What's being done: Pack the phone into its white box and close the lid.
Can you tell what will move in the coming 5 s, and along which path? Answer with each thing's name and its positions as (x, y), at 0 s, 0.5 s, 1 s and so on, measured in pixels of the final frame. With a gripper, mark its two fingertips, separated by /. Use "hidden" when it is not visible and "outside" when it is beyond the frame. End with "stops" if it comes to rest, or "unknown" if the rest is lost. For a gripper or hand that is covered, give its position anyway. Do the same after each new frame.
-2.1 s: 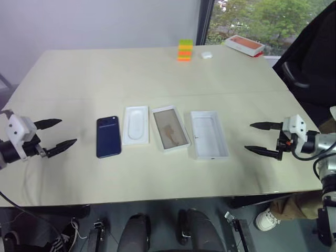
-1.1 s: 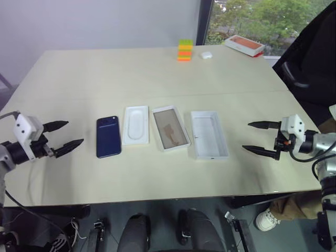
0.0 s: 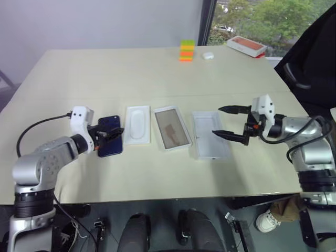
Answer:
white insert tray: (136, 125) (136, 125) (136, 125) (137, 125) (139, 125) (143, 125) (143, 124) (138, 119) (139, 115) (141, 112) (144, 110)
white box base with brown interior: (172, 129) (172, 129) (172, 129) (172, 129) (172, 129) (172, 129) (174, 129) (174, 129) (170, 131) (166, 133) (163, 135)
left gripper: (113, 128)/(124, 129) (134, 125)/(140, 121) (133, 127)/(139, 122) (137, 127)/(144, 122) (137, 126)/(143, 120) (136, 130)/(140, 126) (134, 131)/(137, 129) (129, 126)/(131, 124) (130, 122)/(132, 121) (131, 118)/(133, 117) (134, 117)/(136, 115)
right gripper: (218, 109)/(212, 131) (213, 112)/(208, 134) (212, 110)/(205, 132) (208, 105)/(201, 129) (208, 104)/(201, 128) (208, 104)/(201, 128) (204, 107)/(198, 131) (183, 124)/(180, 149) (175, 134)/(172, 152) (166, 145)/(164, 155) (161, 150)/(159, 157)

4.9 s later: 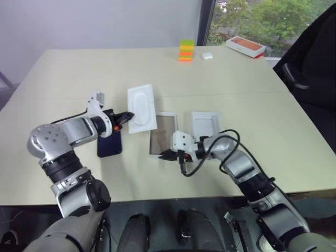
white insert tray: (142, 109) (152, 118) (161, 133) (161, 134) (158, 134) (156, 134) (157, 134) (159, 135) (159, 135) (159, 135) (156, 135)
white box base with brown interior: (163, 134) (162, 136) (161, 137) (160, 136) (156, 135) stops
left gripper: (132, 115)/(134, 114) (142, 124)/(145, 122) (152, 138)/(154, 136) (153, 137)/(157, 135) (149, 128)/(155, 124) (128, 119)/(137, 118) (117, 128)/(129, 135) (133, 137)/(143, 146) (140, 140)/(150, 148) stops
right gripper: (160, 153)/(158, 157) (172, 135)/(169, 150) (200, 121)/(197, 135) (199, 121)/(196, 135) (196, 118)/(192, 132) (181, 118)/(178, 127) (160, 129)/(160, 131) (154, 138)/(154, 141) (152, 137)/(152, 140) (157, 131)/(157, 134) (149, 135)/(149, 138)

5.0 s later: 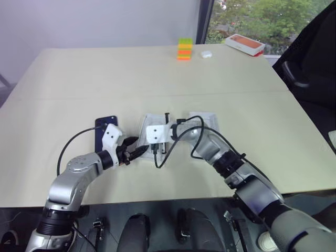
dark blue phone: (109, 137) (109, 137) (109, 137) (109, 137) (109, 137) (109, 137) (109, 137) (109, 137) (115, 137) (120, 136) (123, 137)
white insert tray: (156, 135) (155, 137) (155, 137) (155, 137) (155, 137) (155, 137) (155, 137) (155, 137) (159, 137) (163, 137) (164, 137)
white box base with brown interior: (155, 137) (155, 137) (155, 137) (155, 137) (155, 137) (155, 137) (155, 137) (155, 137) (159, 137) (163, 137) (164, 138)
left gripper: (139, 138)/(149, 146) (140, 137)/(150, 145) (142, 136)/(152, 144) (142, 135)/(152, 142) (125, 129)/(135, 136) (100, 128)/(108, 129) (94, 136)/(98, 133) (97, 138)/(101, 133) (104, 140)/(108, 136) (110, 140)/(113, 136) (112, 142)/(114, 137)
right gripper: (149, 135)/(149, 138) (156, 134)/(156, 137) (161, 133)/(161, 136) (157, 124)/(157, 126) (150, 114)/(150, 115) (136, 121)/(136, 122) (122, 127)/(122, 129) (125, 134)/(124, 137) (125, 139)/(124, 141) (131, 138)/(130, 140) (133, 138)/(133, 140)

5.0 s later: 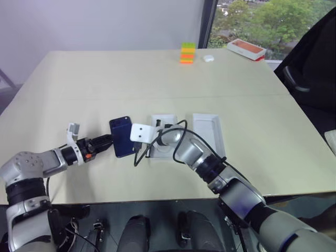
left gripper: (112, 142)/(114, 137) (115, 141)/(118, 134) (118, 141)/(121, 133) (118, 140)/(121, 133) (117, 140)/(121, 134) (118, 142)/(124, 136) (123, 143)/(130, 138) (123, 146)/(128, 142) (123, 150)/(128, 147) (122, 151)/(127, 148) (123, 144)/(127, 141)
right gripper: (133, 138)/(133, 140) (135, 137)/(134, 139) (137, 136)/(137, 138) (139, 137)/(138, 139) (140, 139)/(140, 141) (139, 140)/(139, 142) (135, 142)/(135, 144) (134, 144)/(133, 146) (134, 144)/(134, 146) (132, 140)/(132, 141) (159, 137)/(158, 152)

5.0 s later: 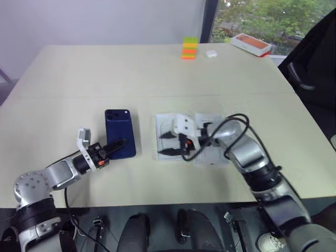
dark blue phone: (120, 134) (127, 134) (130, 130) (135, 124) (141, 127) (149, 132) (152, 132) (155, 133) (155, 136) stops
white insert tray: (170, 136) (170, 136) (164, 136) (155, 136) stops
white box base with brown interior: (170, 137) (170, 137) (164, 137) (155, 137) stops
left gripper: (123, 144)/(127, 141) (130, 144)/(133, 141) (133, 140)/(137, 137) (139, 134)/(143, 131) (143, 137)/(147, 135) (149, 141)/(154, 138) (153, 137)/(161, 132) (150, 138)/(158, 133) (135, 137)/(141, 133) (126, 137)/(131, 135) (135, 140)/(139, 138)
right gripper: (159, 137)/(158, 152) (168, 150)/(169, 165) (163, 153)/(163, 162) (151, 151)/(150, 165) (166, 141)/(164, 163) (179, 131)/(175, 151) (180, 125)/(175, 145) (177, 124)/(173, 144) (177, 124)/(172, 143) (175, 126)/(173, 133) (171, 138)/(170, 139)

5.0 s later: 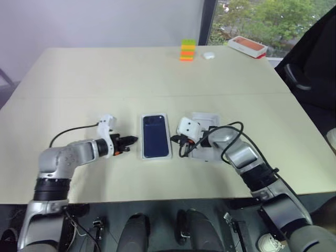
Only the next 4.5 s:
dark blue phone: (155, 137) (168, 138) (179, 139) (186, 141) (181, 144) (176, 144) stops
white insert tray: (155, 136) (168, 138) (179, 139) (186, 141) (181, 144) (176, 144) stops
white box base with brown interior: (156, 137) (169, 138) (180, 140) (186, 141) (181, 144) (176, 145) stops
white box lid: (207, 137) (214, 138) (223, 140) (227, 139) (227, 136) (225, 134) stops
left gripper: (135, 140)/(139, 138) (151, 143)/(153, 142) (163, 142)/(166, 141) (169, 143)/(172, 142) (161, 137)/(170, 140) (146, 133)/(159, 141) (130, 120)/(142, 133) (125, 119)/(138, 136) (128, 118)/(140, 134) (130, 118)/(143, 133)
right gripper: (171, 138)/(170, 139) (182, 139)/(182, 140) (194, 142)/(194, 144) (200, 143)/(200, 145) (200, 134)/(196, 150) (203, 122)/(197, 141) (202, 127)/(195, 140) (202, 127)/(198, 145) (204, 127)/(200, 142) (205, 126)/(201, 140)

